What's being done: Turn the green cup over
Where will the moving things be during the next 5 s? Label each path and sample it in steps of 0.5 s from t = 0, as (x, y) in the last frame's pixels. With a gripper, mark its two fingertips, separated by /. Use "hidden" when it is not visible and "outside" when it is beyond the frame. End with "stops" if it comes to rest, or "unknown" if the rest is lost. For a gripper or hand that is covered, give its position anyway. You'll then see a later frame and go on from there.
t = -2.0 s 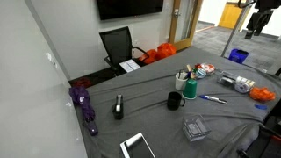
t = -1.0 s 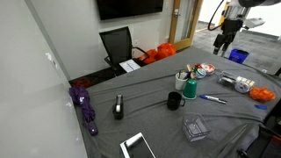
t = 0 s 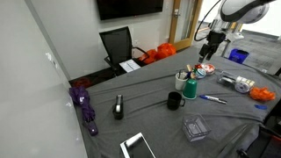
green plastic cup: (190, 90) (190, 90) (190, 90) (190, 90) (190, 90) (190, 90) (190, 90) (191, 90) (195, 92) (204, 96) (214, 102)
gripper: (207, 59)/(201, 62) (199, 66)/(191, 69) (195, 75)/(188, 79) (196, 77)/(189, 82) (196, 79)/(190, 84) (196, 83)/(190, 87) (194, 85)/(191, 88) (195, 85)/(192, 87) (199, 86)/(196, 89) (208, 89)/(205, 92) (216, 95)/(212, 99)

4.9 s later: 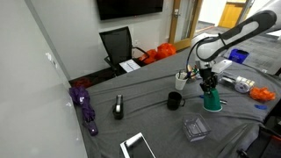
green plastic cup: (212, 101) (221, 105) (223, 108) (226, 113) stops
gripper: (214, 93)/(210, 96) (221, 99)/(217, 103) (221, 95)/(216, 102) (217, 91)/(211, 100) (208, 90)/(201, 98) (206, 91)/(199, 98) (207, 85)/(200, 93) (212, 76)/(206, 84) (223, 79)/(218, 86) (225, 80)/(220, 87) (222, 86)/(216, 92)

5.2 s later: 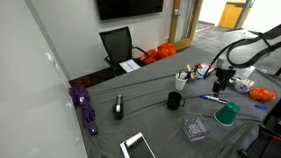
green plastic cup: (227, 114) (227, 114) (227, 114) (227, 114) (226, 113) (222, 111) (225, 111) (227, 102) (225, 105) (226, 109) (228, 111)
gripper: (222, 90)/(216, 96) (224, 97)/(218, 104) (228, 103)/(223, 111) (235, 104)/(230, 113) (233, 109)/(230, 114) (230, 109)/(227, 113) (234, 109)/(231, 112) (235, 98)/(232, 100) (230, 102)/(226, 104) (231, 104)/(227, 106) (232, 107)/(228, 109)

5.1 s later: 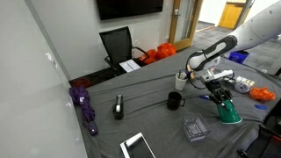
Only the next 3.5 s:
green plastic cup: (228, 112) (227, 112) (224, 111) (220, 109) (217, 108) (219, 107) (220, 106) (222, 105)
gripper: (233, 107)/(228, 109) (231, 108)/(226, 110) (231, 106)/(222, 110) (226, 103)/(215, 108) (223, 100)/(214, 106) (221, 99)/(213, 105) (220, 97)/(214, 103) (222, 94)/(216, 102)

